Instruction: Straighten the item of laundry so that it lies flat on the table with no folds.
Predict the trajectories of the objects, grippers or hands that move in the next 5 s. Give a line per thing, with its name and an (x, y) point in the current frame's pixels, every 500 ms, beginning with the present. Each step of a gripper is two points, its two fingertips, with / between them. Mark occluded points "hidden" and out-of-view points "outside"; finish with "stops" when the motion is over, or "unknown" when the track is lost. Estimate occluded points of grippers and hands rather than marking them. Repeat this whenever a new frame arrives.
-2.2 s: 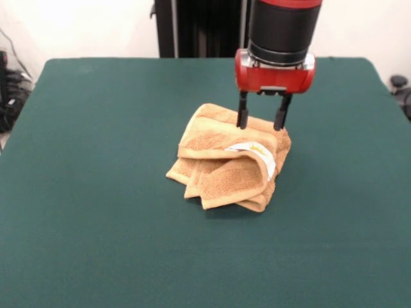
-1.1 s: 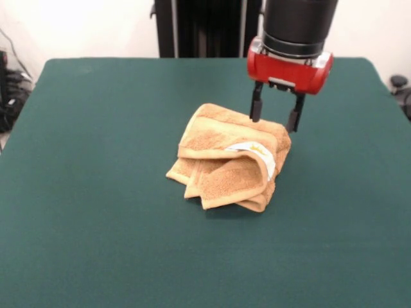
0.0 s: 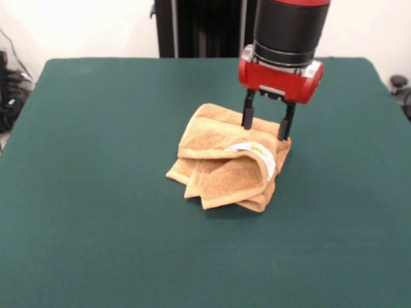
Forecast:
gripper: (278, 139)/(252, 130) (264, 149)/(238, 140) (234, 164)/(210, 154) (232, 166)/(209, 155) (234, 166)/(210, 155) (255, 159)/(229, 149) (269, 149)/(241, 140) (264, 151)/(235, 141) (260, 153)/(232, 143) (269, 152)/(241, 142) (271, 150)/(243, 141)

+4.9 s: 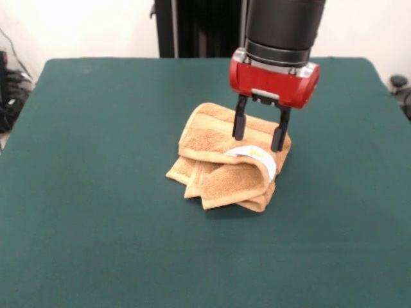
gripper: (271, 150)/(243, 141) (268, 159)/(240, 150) (272, 161)/(244, 152) (274, 161)/(246, 152) (274, 164)/(246, 156) (280, 169)/(251, 161) (286, 174)/(257, 165) (294, 180)/(264, 173) (276, 186)/(249, 179) (271, 180)/(245, 173) (273, 178)/(247, 170)

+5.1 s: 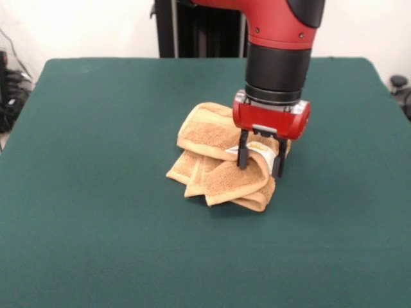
orange towel: (231, 155) (233, 157) (234, 157) (234, 157) (232, 156) (232, 155) (232, 154) (233, 153) (233, 152) (234, 149) (235, 144)
gripper: (273, 178)/(247, 170) (274, 176)/(270, 175) (275, 176)/(275, 176) (277, 175)/(277, 175) (268, 174)/(268, 174) (254, 164)/(254, 164) (253, 148)/(253, 148) (254, 134)/(254, 134) (255, 122)/(255, 122) (258, 108)/(258, 108) (267, 81)/(267, 81)

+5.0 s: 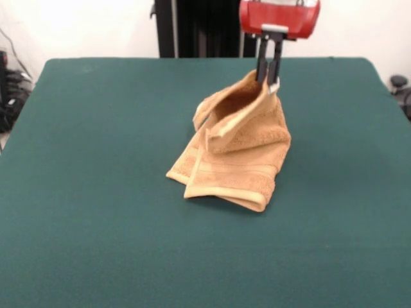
orange towel: (235, 144) (234, 140) (234, 138) (234, 133) (234, 127) (235, 126) (235, 126) (236, 123) (242, 113) (248, 107) (251, 106)
gripper: (267, 83)/(267, 83) (256, 72)/(256, 72) (249, 70)/(249, 70) (251, 60)/(251, 60) (264, 45)/(264, 45) (266, 44)/(266, 44) (266, 45)/(266, 45) (267, 40)/(267, 40) (288, 35)/(288, 35) (293, 24)/(293, 24) (292, 27)/(292, 27)

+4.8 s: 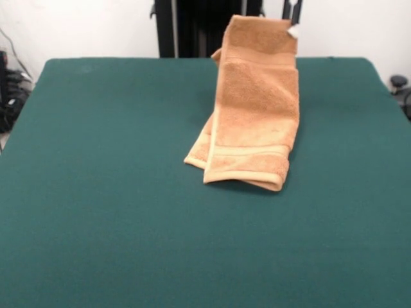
orange towel: (250, 105) (251, 107) (250, 116) (251, 125) stops
gripper: (293, 25)/(293, 25) (295, 28)/(295, 28) (308, 29)/(284, 27) (309, 29)/(285, 27) (317, 27)/(293, 25) (296, 33)/(273, 29) (270, 41)/(246, 36) (237, 51)/(213, 45) (228, 73)/(204, 66) (234, 100)/(210, 94) (243, 115)/(219, 110)

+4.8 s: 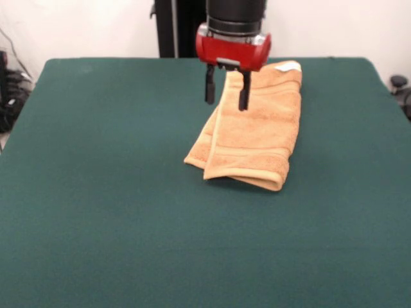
gripper: (240, 110)/(216, 105) (244, 118)/(219, 113) (237, 127)/(212, 121) (226, 145)/(199, 140) (226, 165)/(199, 161) (235, 173)/(207, 170) (235, 174)/(207, 172) (230, 158)/(202, 156) (228, 136)/(199, 134) (231, 130)/(203, 129) (232, 127)/(206, 126)

